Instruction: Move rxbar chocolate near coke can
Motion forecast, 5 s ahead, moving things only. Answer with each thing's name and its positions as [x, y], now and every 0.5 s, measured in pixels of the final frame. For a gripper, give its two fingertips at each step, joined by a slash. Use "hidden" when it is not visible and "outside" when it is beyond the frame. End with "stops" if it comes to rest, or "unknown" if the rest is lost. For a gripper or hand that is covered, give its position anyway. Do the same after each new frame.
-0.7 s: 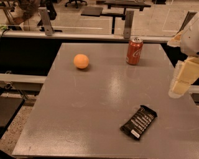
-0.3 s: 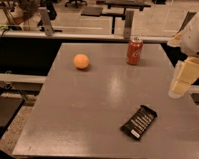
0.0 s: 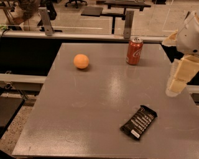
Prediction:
black rxbar chocolate bar: [139, 122] [139, 122] [139, 122] [139, 122] [139, 122] [139, 122] [138, 120] [137, 115] [140, 104] [145, 92] [149, 79]
robot gripper: [163, 43]/[170, 95] [143, 56]/[164, 108] [134, 71]/[163, 125] [130, 85]/[165, 140] [128, 91]/[163, 143] [127, 97]/[158, 141] [131, 104]/[149, 131] [135, 106]/[144, 120] [141, 95]/[146, 103] [148, 83]/[150, 86] [152, 71]/[155, 74]

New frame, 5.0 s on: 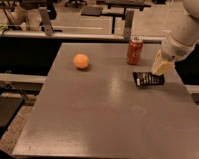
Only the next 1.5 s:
black rxbar chocolate bar: [149, 79] [148, 75] [147, 71] [146, 68]
robot gripper: [152, 71]/[155, 74] [151, 68]/[154, 71] [150, 64]/[153, 67] [150, 62]/[152, 65]

